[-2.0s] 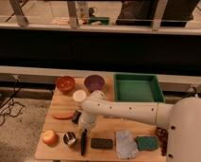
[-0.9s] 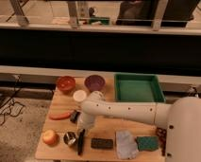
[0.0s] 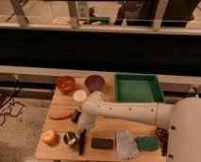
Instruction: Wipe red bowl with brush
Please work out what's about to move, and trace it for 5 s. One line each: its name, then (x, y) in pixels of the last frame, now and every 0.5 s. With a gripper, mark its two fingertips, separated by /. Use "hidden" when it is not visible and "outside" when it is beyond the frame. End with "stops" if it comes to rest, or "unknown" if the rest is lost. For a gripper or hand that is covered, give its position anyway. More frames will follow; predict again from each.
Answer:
black-handled brush: (83, 137) (82, 136) (82, 135) (81, 135) (78, 134) (71, 130) (64, 127) (67, 112) (68, 108) (68, 108) (69, 107)
robot's right gripper: (84, 134)/(78, 134) (84, 133)/(78, 132) (84, 132)/(78, 131) (84, 131)/(77, 130) (82, 130)/(75, 129) (73, 128)/(66, 128) (67, 122)/(59, 123) (68, 109)/(61, 110) (70, 106)/(63, 106) stops

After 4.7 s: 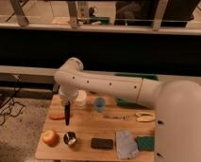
black-handled brush: (68, 108) (70, 106) (72, 105) (73, 103) (76, 97) (79, 92) (78, 89) (75, 88) stops
robot's right gripper: (70, 106)/(63, 106) (70, 106)/(63, 106) (71, 103)/(64, 103) (76, 100)/(69, 100) (78, 95)/(71, 94) (82, 90)/(76, 89) (79, 90)/(73, 89) (76, 88)/(70, 88) stops

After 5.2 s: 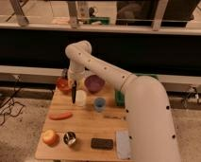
black-handled brush: (74, 88) (71, 87) (71, 88) (70, 89) (69, 90) (68, 92) (67, 94) (68, 96) (70, 96) (72, 95) (73, 94)
white cup: (80, 98) (80, 98) (80, 98) (80, 98) (80, 98) (80, 98) (80, 98) (81, 98) (83, 97) (84, 97) (84, 96)
robot's right gripper: (76, 88)/(70, 88) (73, 87)/(67, 87) (71, 88)/(65, 88) (72, 90)/(66, 90) (70, 92)/(64, 91) (69, 94)/(63, 93) (68, 95)/(62, 95) (69, 97)/(63, 97) (71, 97)/(66, 97) (73, 96)/(67, 96) (74, 94)/(68, 94)

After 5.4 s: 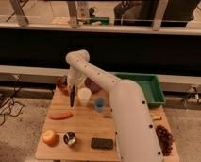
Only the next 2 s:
black-handled brush: (73, 92) (71, 91) (68, 90) (67, 91) (66, 92)
robot's right gripper: (74, 93)/(68, 93) (72, 92)/(67, 91) (70, 91)/(64, 91) (67, 91)/(62, 91) (67, 93)/(61, 93)

